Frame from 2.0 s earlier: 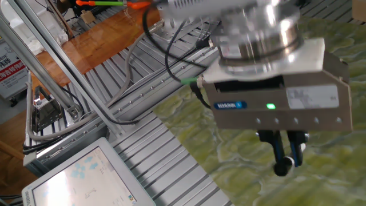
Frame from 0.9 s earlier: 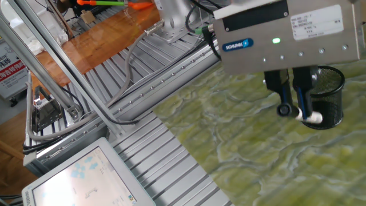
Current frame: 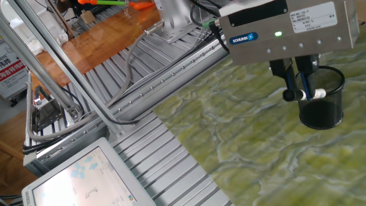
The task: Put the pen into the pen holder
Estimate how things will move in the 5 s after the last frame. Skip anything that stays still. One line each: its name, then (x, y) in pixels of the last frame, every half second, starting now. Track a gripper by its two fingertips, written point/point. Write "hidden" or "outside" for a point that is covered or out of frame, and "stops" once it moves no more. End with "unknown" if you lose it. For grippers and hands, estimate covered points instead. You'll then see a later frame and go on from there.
white marker pen with black cap: (305, 94) (306, 81) (308, 67) (309, 55) (300, 48) (289, 53) (279, 62) (286, 64) (293, 65) (297, 69) (300, 75)
robot gripper: (295, 100)/(310, 100) (296, 85)/(311, 85) (297, 71)/(312, 70) (299, 59)/(312, 58) (289, 50)/(304, 49) (278, 54)/(293, 52) (268, 63)/(284, 61) (276, 65)/(291, 63) (283, 67)/(298, 64) (288, 72)/(303, 69) (291, 78)/(305, 75)

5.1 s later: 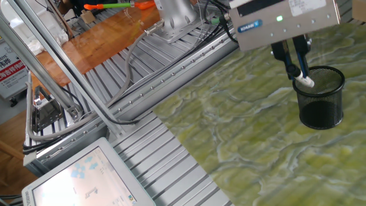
white marker pen with black cap: (301, 77) (305, 80) (307, 81) (317, 94) stops
orange and green toy stick: (120, 6) (120, 6) (120, 5) (121, 6) (121, 6) (120, 9) (115, 10) (105, 13) (97, 17) (93, 20) (93, 23)
robot gripper: (292, 80)/(306, 77) (297, 83)/(311, 80) (300, 84)/(313, 81) (297, 85)/(315, 81) (287, 83)/(323, 76) (258, 73)/(314, 68) (238, 112)/(294, 120) (244, 109)/(288, 121) (253, 89)/(283, 98) (258, 76)/(275, 82) (268, 78)/(274, 80)

